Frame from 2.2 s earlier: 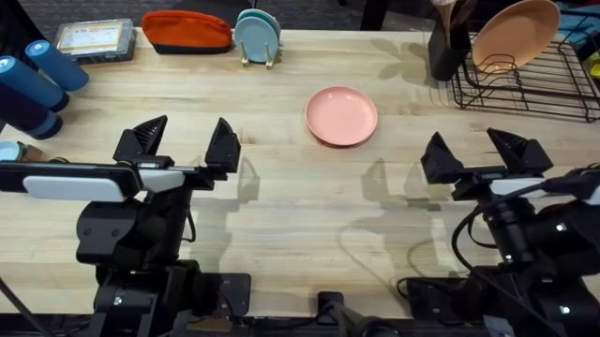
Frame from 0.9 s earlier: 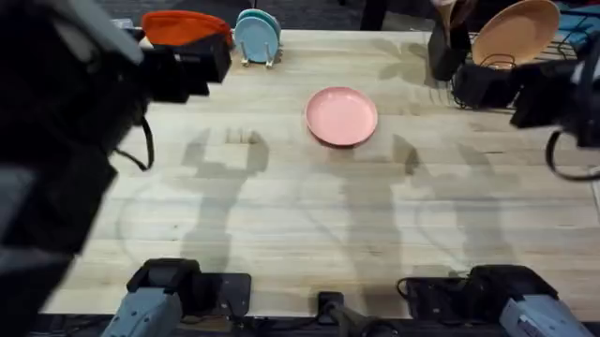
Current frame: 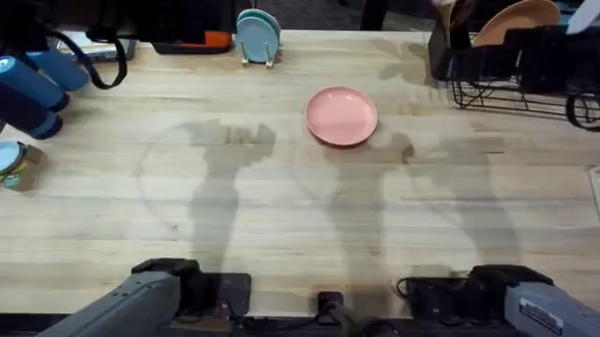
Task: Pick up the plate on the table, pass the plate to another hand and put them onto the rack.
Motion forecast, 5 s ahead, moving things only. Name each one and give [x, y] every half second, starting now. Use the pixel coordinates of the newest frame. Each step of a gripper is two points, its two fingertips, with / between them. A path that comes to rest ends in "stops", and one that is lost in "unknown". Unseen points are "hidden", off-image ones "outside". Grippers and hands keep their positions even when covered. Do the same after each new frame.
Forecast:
pink plate: [341, 116] [341, 116] [341, 116] [341, 116] [341, 116] [341, 116] [340, 117] [339, 118] [350, 104] [365, 87] [382, 83]
robot's left gripper: [160, 17]/[220, 19] [201, 25]/[255, 23] [275, 69]/[319, 69] [290, 101]/[327, 103] [286, 103]/[322, 106] [289, 108]/[325, 113] [295, 110]/[314, 113] [306, 111]/[308, 112] [312, 88]/[312, 88] [327, 48]/[327, 48] [354, 52]/[354, 52]
robot's right gripper: [455, 64]/[509, 64] [455, 64]/[510, 64] [455, 63]/[510, 64] [455, 63]/[510, 64] [455, 63]/[510, 64] [454, 69]/[508, 69] [454, 69]/[508, 70] [454, 69]/[508, 70] [454, 70]/[508, 70] [454, 70]/[508, 70] [455, 63]/[505, 77]

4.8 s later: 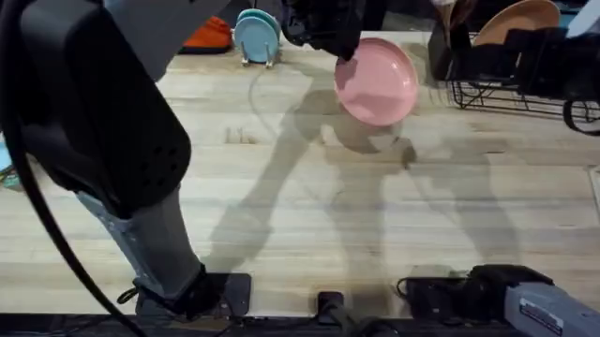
pink plate: [376, 81] [390, 85] [391, 85] [390, 86] [389, 88] [387, 91] [384, 94] [405, 69] [467, 35] [570, 14] [589, 2]
robot's left gripper: [347, 51]/[347, 51] [360, 53]/[360, 53] [360, 53]/[361, 53] [360, 53]/[361, 53] [360, 53]/[361, 53] [360, 53]/[361, 53] [355, 53]/[364, 52] [325, 54]/[368, 43] [304, 17]/[352, 0] [302, 11]/outside [303, 6]/outside
robot's right gripper: [454, 67]/[507, 74] [459, 56]/[501, 85] [458, 58]/[497, 92] [436, 78]/[474, 108] [415, 89]/[449, 115] [414, 102]/[427, 112] [420, 106]/[420, 106] [425, 102]/[425, 102] [523, 7]/[523, 7] outside outside

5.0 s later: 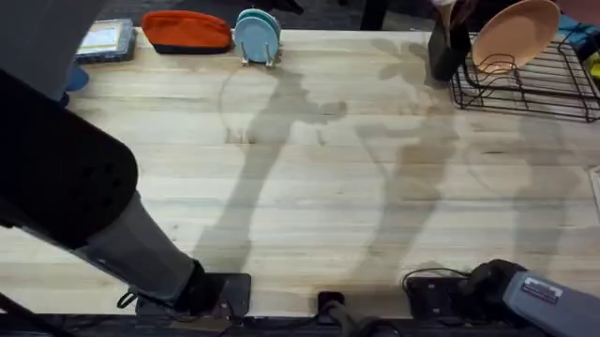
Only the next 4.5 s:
pink plate: [589, 2] [554, 10] [540, 18] [531, 26] [521, 35] [517, 41] stops
robot's left gripper: [303, 6]/outside [304, 4]/outside [304, 4]/outside [304, 4]/outside [304, 4]/outside [304, 4]/outside [304, 4]/outside [303, 4]/outside [278, 9]/outside outside
robot's right gripper: outside outside outside outside [557, 8]/[557, 8] [545, 22]/[546, 22] [528, 46]/outside [525, 47]/outside [533, 64]/[587, 17] [551, 60]/outside

